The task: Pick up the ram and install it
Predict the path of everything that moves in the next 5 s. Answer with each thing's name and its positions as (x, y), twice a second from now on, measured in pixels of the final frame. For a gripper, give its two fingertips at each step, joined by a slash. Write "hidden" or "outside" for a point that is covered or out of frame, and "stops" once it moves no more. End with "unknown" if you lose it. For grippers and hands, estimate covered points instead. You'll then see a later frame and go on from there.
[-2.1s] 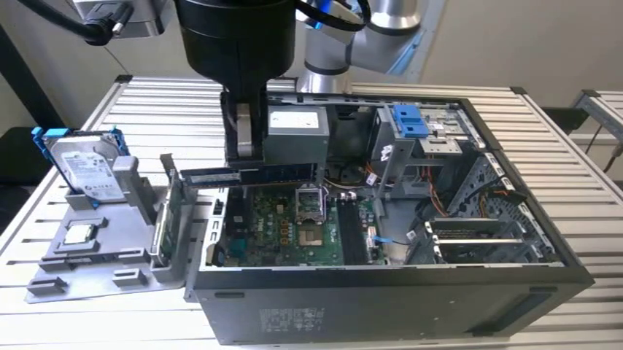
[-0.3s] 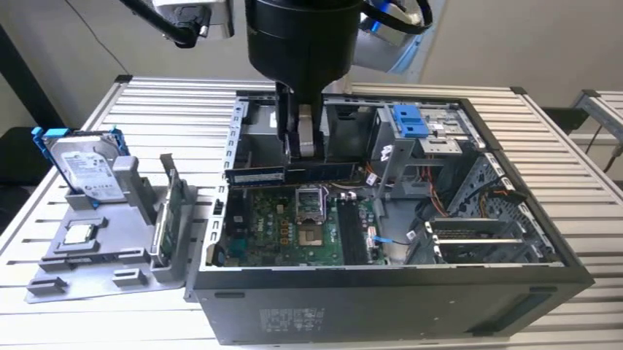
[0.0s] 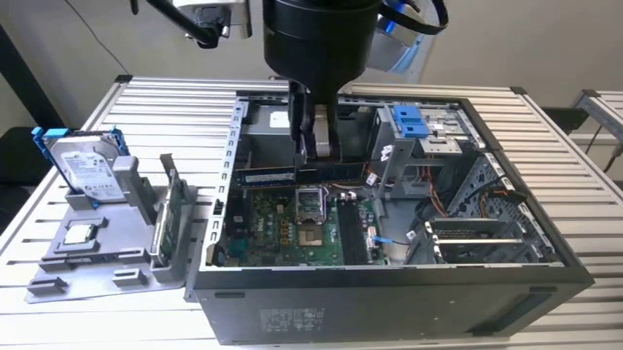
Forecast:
RAM stick: (301, 174) (308, 175) (318, 175) (329, 175) (341, 174) (354, 175) (360, 174) (365, 174) (368, 174) (371, 174) (374, 174)
gripper: (304, 175)/(305, 178) (312, 175)/(313, 178) (322, 175)/(323, 178) (332, 175)/(333, 178) (343, 175)/(344, 178) (355, 175)/(356, 178) (362, 175)/(363, 178) (364, 176)/(365, 179) (367, 175)/(368, 179) (371, 175)/(371, 178) (375, 174)/(376, 177)

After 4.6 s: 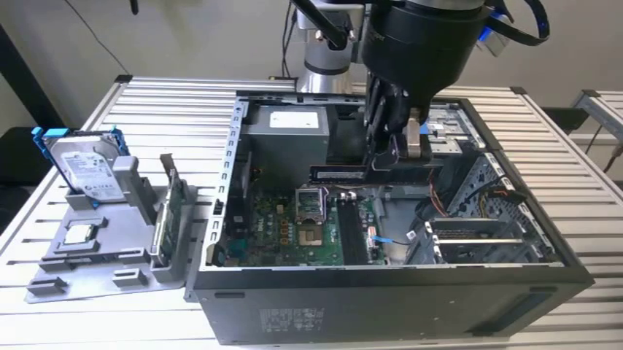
RAM stick: (372, 174) (374, 174) (376, 174) (375, 173) (375, 171) (374, 168) (373, 165) (372, 162) (371, 159) (370, 155) (369, 149)
gripper: (371, 175)/(372, 178) (375, 174)/(376, 177) (376, 174)/(376, 177) (375, 173)/(376, 177) (375, 171)/(375, 174) (374, 168)/(375, 171) (373, 165)/(374, 168) (372, 163)/(373, 166) (371, 159)/(372, 162) (370, 156)/(371, 158) (368, 150)/(369, 153)

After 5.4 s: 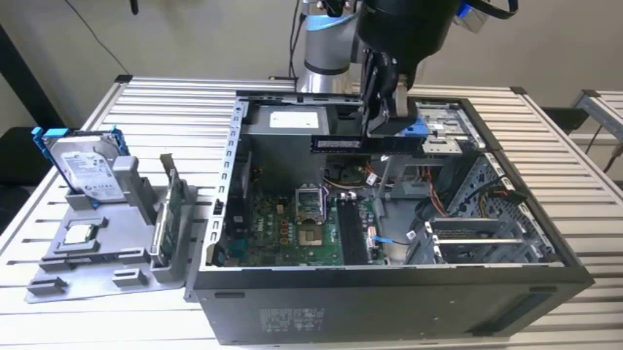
RAM stick: (368, 144) (367, 140) (367, 136) (366, 131) (366, 127) (365, 122) (368, 119) (374, 119) stops
gripper: (367, 145)/(368, 147) (366, 140)/(367, 143) (366, 137)/(366, 139) (364, 132)/(365, 134) (363, 126)/(363, 129) (362, 122)/(362, 125) (366, 119)/(367, 121) (374, 119)/(375, 121) stops

